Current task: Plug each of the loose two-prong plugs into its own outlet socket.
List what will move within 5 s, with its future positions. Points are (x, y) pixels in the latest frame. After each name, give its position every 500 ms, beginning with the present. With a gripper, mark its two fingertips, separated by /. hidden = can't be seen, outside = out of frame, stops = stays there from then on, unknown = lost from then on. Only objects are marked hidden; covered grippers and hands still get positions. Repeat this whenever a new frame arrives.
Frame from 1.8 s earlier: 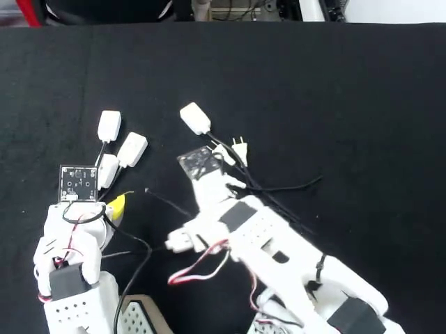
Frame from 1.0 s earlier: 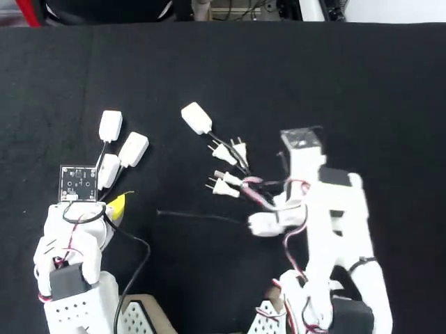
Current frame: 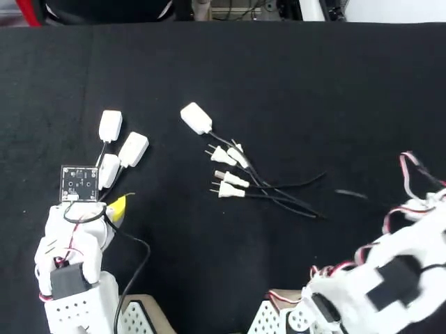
white outlet socket with attached plug: (422, 208) (432, 211) (431, 212) hidden (431, 212) stops
white two-prong plug with black cord: (229, 190) (229, 190) (229, 190) (229, 190) (229, 190) (227, 194) (226, 198) (226, 199) (226, 200) (239, 195) (242, 194)
left gripper: (133, 193)/(112, 196) (133, 193)/(112, 196) (133, 195)/(113, 197) (133, 194)/(113, 197) (133, 194)/(113, 197) (135, 206)/(112, 205) (137, 218)/(111, 212) (137, 222)/(111, 215) (137, 225)/(111, 218) stops
right gripper: (443, 215)/(445, 205) outside outside (427, 180)/(445, 174) (254, 160)/(279, 156) (240, 170)/(262, 166) (226, 180)/(245, 175) (224, 184)/(242, 177) (223, 189)/(238, 179) (244, 186)/(259, 176) (246, 178)/(264, 171)

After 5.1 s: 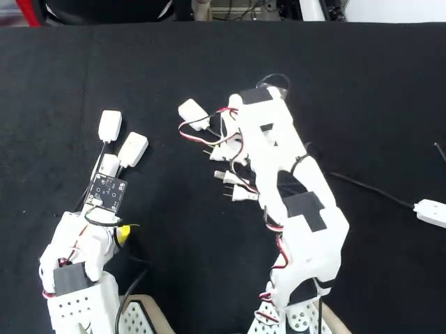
white two-prong plug with black cord: (231, 177) (231, 177) (231, 177) (230, 180) (230, 185) (230, 188) (229, 189) (228, 187) (225, 185) (222, 184) hidden
right gripper: (246, 177)/(264, 170) (243, 180)/(258, 172) (239, 183)/(252, 174) (234, 186)/(245, 176) (228, 184)/(239, 173) (224, 176)/(238, 166) (229, 183)/(242, 172) (227, 191)/(240, 179) (222, 191)/(234, 178) (217, 189)/(229, 175) (214, 189)/(224, 177)

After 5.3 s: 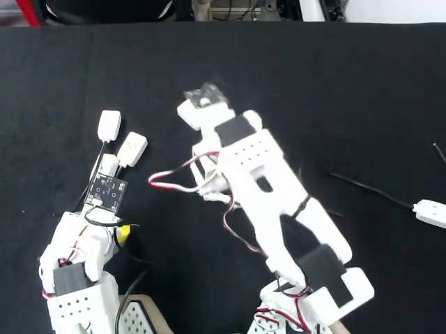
white two-prong plug with black cord: (217, 197) hidden hidden hidden hidden (208, 172) (197, 187) (197, 187) (197, 188) (198, 190) (201, 193)
right gripper: (215, 186)/(226, 175) (210, 200)/(229, 191) (215, 203)/(229, 190) (220, 205)/(229, 189) (223, 188)/(228, 174) (217, 178)/(217, 165) (205, 188)/(206, 173) (205, 186)/(215, 170) (202, 193)/(220, 180) (198, 195)/(213, 181) (202, 197)/(212, 186)

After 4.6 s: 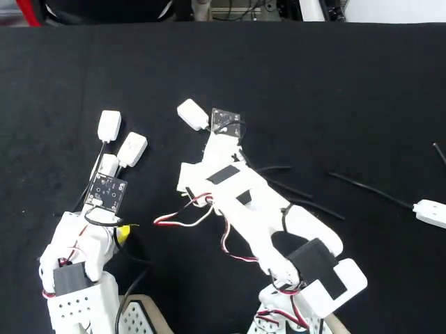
white two-prong plug with black cord: (198, 191) (202, 193) (208, 193) (213, 159) (194, 183) hidden hidden (186, 223) (194, 218) (198, 205) (189, 201)
left gripper: (137, 225)/(111, 218) (137, 225)/(111, 218) (138, 225)/(113, 218) (156, 220)/(124, 210) (184, 214)/(147, 200) (190, 205)/(151, 195) (180, 193)/(138, 191) (170, 191)/(130, 191) (140, 207)/(112, 204) (141, 213)/(115, 208) (141, 213)/(116, 209)
right gripper: (198, 196)/(213, 182) (203, 197)/(212, 186) (212, 186)/(220, 179) (210, 167)/(220, 166) (185, 182)/(193, 177) (166, 202)/(172, 193) (168, 202)/(174, 197) (191, 191)/(198, 186) (206, 167)/(215, 164) (202, 134)/(216, 132) (225, 105)/(244, 103)

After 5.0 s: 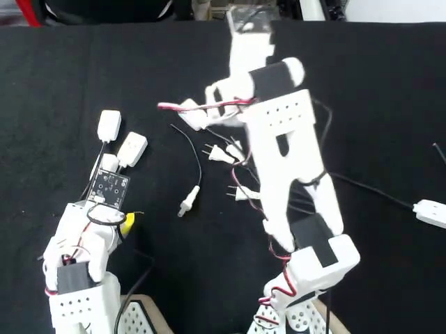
white two-prong plug with black cord: (189, 201) (189, 201) (185, 201) (187, 202) (187, 200) (186, 170) (183, 180) (179, 194) (175, 203) (181, 201) (195, 185)
left gripper: (141, 213)/(116, 209) (141, 218)/(116, 212) (130, 223)/(105, 216) (130, 223)/(105, 216) (133, 223)/(108, 216) (151, 220)/(120, 210) (174, 216)/(137, 204) (182, 208)/(142, 198) (174, 195)/(132, 191) (170, 196)/(129, 191) (149, 195)/(115, 190)
right gripper: (226, 103)/(246, 102) (180, 184)/(199, 180) (181, 194)/(198, 192) (182, 196)/(194, 196) (183, 191)/(195, 189) (181, 176)/(194, 171) (174, 180)/(189, 175) (169, 195)/(183, 189) (167, 204)/(174, 195) (171, 203)/(179, 194) (193, 182)/(202, 174)

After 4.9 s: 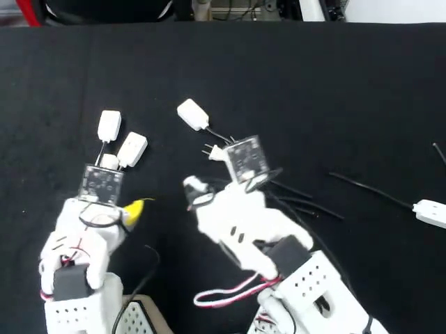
white outlet socket with black cord: (132, 150) (132, 150) (132, 150) (132, 150) (132, 150) (140, 154) (139, 154) (157, 207) (160, 217) hidden hidden
left gripper: (151, 199)/(116, 195) (142, 180)/(109, 172) (151, 169)/(118, 154) (159, 165)/(127, 146) (158, 161)/(126, 144) (156, 161)/(132, 146) (153, 160)/(132, 147) (166, 216)/(150, 199) (181, 243)/(157, 214) (188, 256)/(165, 230) (179, 240)/(155, 214)
right gripper: (186, 187)/(195, 179) (220, 163)/(229, 156) (251, 150)/(260, 145) (261, 149)/(271, 144) (259, 150)/(268, 145) stops

